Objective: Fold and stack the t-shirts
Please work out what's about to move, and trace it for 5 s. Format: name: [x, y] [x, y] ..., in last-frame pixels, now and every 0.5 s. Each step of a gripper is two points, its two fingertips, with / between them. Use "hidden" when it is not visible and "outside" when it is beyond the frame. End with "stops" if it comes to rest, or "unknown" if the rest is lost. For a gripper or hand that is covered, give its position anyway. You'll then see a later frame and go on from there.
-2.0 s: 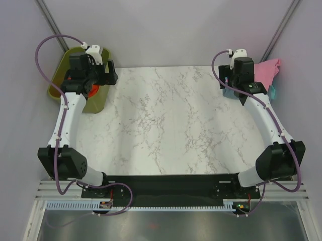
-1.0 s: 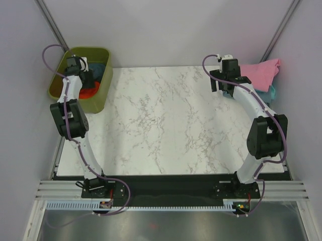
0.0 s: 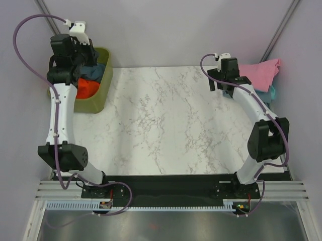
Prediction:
orange t-shirt: [87, 89] [87, 89] [87, 89] [87, 88] [92, 82] [124, 76] [174, 124] [184, 132] stops
robot's left gripper: [98, 54]/[98, 54] [87, 75]/[103, 75] [75, 87]/[91, 88] [83, 88]/[83, 88] [93, 68]/[93, 68] [128, 44]/[128, 44] [140, 68]/[154, 75] [123, 112]/[137, 115] [116, 119]/[130, 121] stops
robot's right gripper: [214, 86]/[231, 82] [215, 86]/[232, 82] [214, 90]/[230, 86] [212, 94]/[228, 90] [214, 90]/[230, 86] [215, 86]/[232, 82] [213, 91]/[229, 85] [173, 125]/[181, 113] [160, 140]/[165, 129] [158, 143]/[161, 136] [163, 130]/[163, 130]

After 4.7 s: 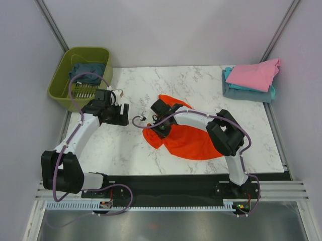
orange t-shirt: [184, 132] [185, 130] [186, 129] [187, 129] [187, 129] [187, 128] [181, 115] [178, 112] [179, 109] [177, 122] [181, 118]
robot's left gripper: [114, 121]/[128, 122] [122, 124]/[134, 125] [141, 113]/[151, 111] [147, 130]/[155, 125] [159, 127]/[163, 123] [161, 124]/[161, 124] [142, 95]/[142, 95] [131, 99]/[131, 99] [116, 89]/[116, 89] [125, 102]/[125, 102] [126, 88]/[134, 89]
robot's right gripper: [160, 138]/[161, 137] [163, 116]/[163, 116] [168, 112]/[168, 112] [172, 110]/[172, 110] [173, 109]/[173, 109] [176, 107]/[176, 107] [199, 93]/[199, 93] [216, 93]/[216, 93] [236, 84]/[236, 84] [217, 107]/[217, 107] [216, 97]/[230, 94]

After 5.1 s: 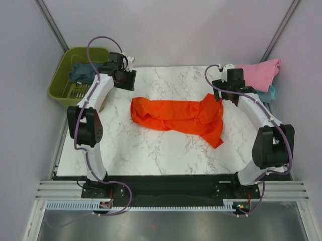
orange t-shirt: [182, 117] [184, 117] [184, 117] [184, 117] [184, 117] [177, 120] [171, 123] [174, 125] [174, 125] [174, 124] [180, 111]
robot's left gripper: [125, 88]/[134, 90] [133, 104]/[141, 106] [137, 114]/[144, 117] [138, 115]/[145, 119] [141, 114]/[142, 115] [137, 101]/[137, 101] [128, 110]/[128, 110] [133, 121]/[133, 121] [133, 121]/[133, 121] [133, 120]/[133, 120] [127, 87]/[127, 87]
robot's right gripper: [217, 96]/[232, 92] [208, 95]/[223, 90] [203, 112]/[214, 107] [201, 113]/[212, 108] [202, 114]/[213, 109] [204, 108]/[216, 103] [205, 109]/[217, 103] [197, 116]/[204, 114] [196, 118]/[201, 117] [199, 115]/[199, 115] [218, 62]/[218, 62]

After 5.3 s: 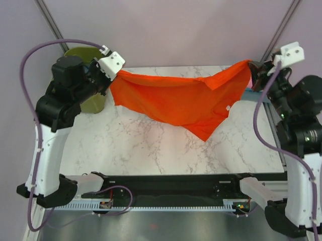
orange t-shirt: [186, 99] [199, 99] [183, 143] [178, 139] [177, 128] stops
robot's left gripper: [114, 72]/[114, 72] [97, 60]/[97, 60] [131, 105]/[131, 105] [132, 104]/[132, 104] [127, 88]/[137, 93] [137, 97]/[144, 100] [142, 116]/[148, 117] [135, 101]/[142, 103] [119, 85]/[127, 86] [142, 94]/[148, 96] [144, 110]/[150, 111]
robot's right gripper: [251, 61]/[251, 61] [320, 38]/[320, 38] [226, 76]/[226, 76] [205, 81]/[205, 81] [203, 75]/[210, 74] [200, 73]/[211, 72] [196, 98]/[205, 99] [197, 98]/[206, 99] [198, 98]/[207, 99] [197, 90]/[206, 90] [202, 78]/[212, 77]

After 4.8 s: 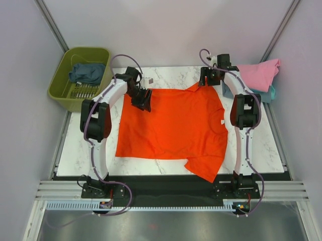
robot's left gripper: [144, 110]/[150, 111] [145, 110]/[152, 112] [147, 112]/[154, 114] [148, 114]/[154, 116] [148, 114]/[154, 116] [137, 93]/[145, 96] [121, 85]/[129, 87] [120, 84]/[127, 86] [124, 88]/[130, 89] [127, 88]/[129, 88] [128, 87]/[128, 87]
robot's right gripper: [199, 86]/[208, 85] [204, 77]/[211, 77] [202, 79]/[207, 80] [203, 78]/[205, 78] stops

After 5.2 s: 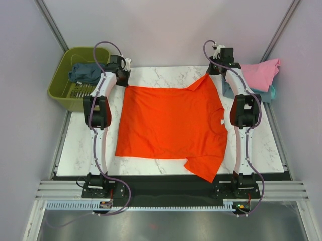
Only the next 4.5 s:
orange t-shirt: [175, 125] [176, 121] [176, 121] [176, 122] [177, 127] [177, 131] stops
robot's left gripper: [128, 86]/[128, 86] [127, 79]/[127, 79] [126, 80]/[126, 80] [126, 82]/[126, 82] [124, 92]/[124, 92] [124, 101]/[124, 101] [124, 107]/[124, 107] [119, 108]/[124, 109] [127, 104]/[131, 104] [127, 120]/[130, 120]
robot's right gripper: [207, 72]/[207, 72] [209, 66]/[209, 66] [209, 71]/[209, 71] [211, 74]/[211, 74] [214, 86]/[214, 86] [215, 97]/[215, 97] [214, 112]/[214, 112] [209, 107]/[217, 106] [202, 105]/[211, 105] [198, 105]/[205, 105]

